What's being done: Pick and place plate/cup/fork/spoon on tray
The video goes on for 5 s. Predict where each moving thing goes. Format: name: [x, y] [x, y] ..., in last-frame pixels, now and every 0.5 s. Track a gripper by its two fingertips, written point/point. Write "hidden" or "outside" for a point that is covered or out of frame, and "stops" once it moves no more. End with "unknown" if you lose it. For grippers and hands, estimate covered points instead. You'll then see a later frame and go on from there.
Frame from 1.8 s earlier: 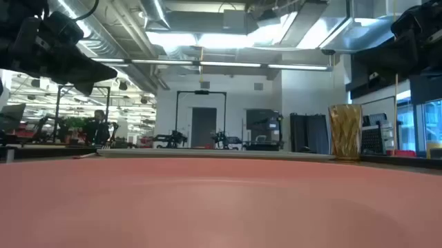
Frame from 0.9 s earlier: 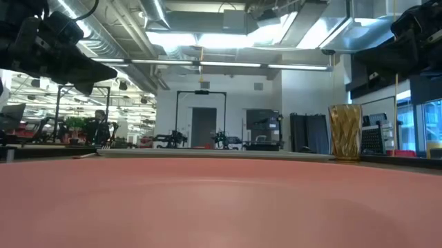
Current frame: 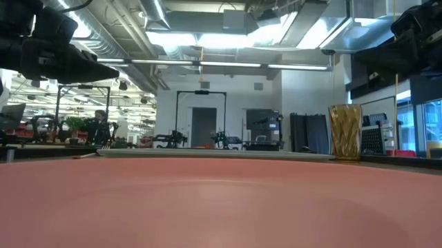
robot's left gripper: [118, 73]/[118, 73] [117, 23]/[117, 23] [80, 33]/[80, 33] [59, 40]/[59, 40] [36, 43]/[39, 42] [39, 45]/[40, 44] [55, 61]/[62, 61] [79, 107]/[86, 108] [89, 129]/[95, 129] [82, 136]/[88, 136] [89, 142]/[95, 142]
robot's right gripper: [356, 55]/[355, 56] [356, 54]/[355, 55] [356, 54]/[355, 55] [356, 52]/[355, 53] [356, 45]/[355, 46] [356, 45]/[355, 46] [356, 46]/[355, 46] [356, 45]/[355, 45] [356, 45]/[355, 45] [356, 45]/[355, 45] [351, 48]/[350, 49]

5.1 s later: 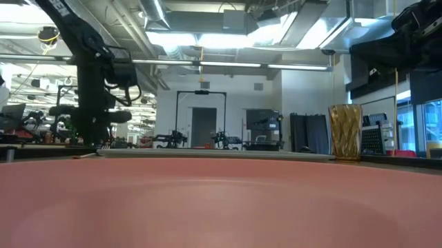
metal fork with reddish handle: [94, 152] [94, 152] [93, 152] [92, 152] [90, 152] [92, 145] [97, 140] [119, 143] [142, 145] [145, 147] [143, 149]
robot's left gripper: [91, 146]/[97, 146] [92, 147]/[97, 148] [88, 153]/[93, 154] [86, 160]/[91, 161] [91, 156]/[91, 156] [92, 153]/[92, 153] [100, 138]/[100, 138] [133, 122]/[133, 122] [149, 143]/[149, 143] [143, 155]/[144, 155] [142, 156]/[146, 155]

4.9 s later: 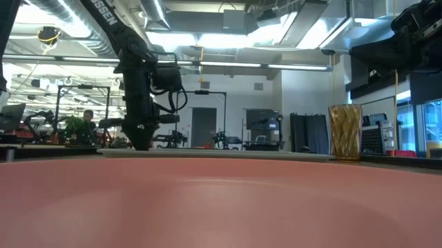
robot's left gripper: [143, 156]/[145, 155] [144, 149]/[148, 148] [123, 94]/[128, 92] [3, 62]/[11, 60] outside outside outside outside outside outside outside
robot's right gripper: [351, 51]/[350, 51] [351, 51]/[350, 51] [355, 48]/[354, 48] [356, 45]/[356, 45] stops

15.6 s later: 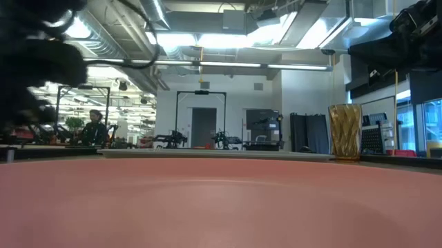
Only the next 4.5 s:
metal spoon with orange handle: hidden [59, 123] [155, 110] [167, 132] [165, 143] [164, 145] [167, 148] [167, 149] hidden hidden
robot's left gripper: outside [110, 102]/[110, 102] [162, 96]/[162, 96] [174, 119]/[174, 119] [168, 137]/[168, 137] [168, 139]/[168, 139] [171, 143]/[171, 143] [168, 143]/[168, 143] [168, 148]/[168, 148] [168, 149]/[168, 149]
robot's right gripper: [349, 50]/[349, 50] [354, 45]/[354, 46] [370, 71]/[370, 71] [371, 55]/[370, 56] [372, 60]/[371, 61] stops

